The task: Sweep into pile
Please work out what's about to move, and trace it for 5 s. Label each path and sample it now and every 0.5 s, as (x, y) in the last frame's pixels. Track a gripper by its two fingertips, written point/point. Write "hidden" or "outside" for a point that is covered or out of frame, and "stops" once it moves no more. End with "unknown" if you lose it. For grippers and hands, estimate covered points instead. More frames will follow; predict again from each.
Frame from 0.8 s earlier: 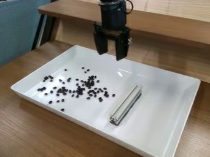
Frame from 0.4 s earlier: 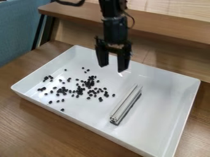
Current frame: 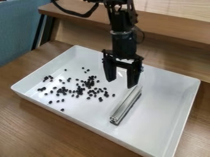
silver aluminum bar: (126, 104) (126, 104) (126, 104) (126, 104) (121, 102) (108, 97) (95, 93) (79, 87) (67, 82) (66, 80) (68, 82)
small black beans: (78, 88) (78, 88) (78, 88) (78, 88) (77, 87) (74, 87) (72, 86) (66, 85) (60, 82) stops
black robot gripper: (112, 80)/(132, 87) (111, 89)/(132, 96) (110, 97)/(132, 106) (117, 101)/(132, 108) (116, 102)/(127, 108) (103, 97)/(113, 103) (91, 92)/(100, 98) (75, 86)/(84, 92) (64, 80)/(72, 87) (62, 79)/(70, 85) (61, 80)/(77, 86)

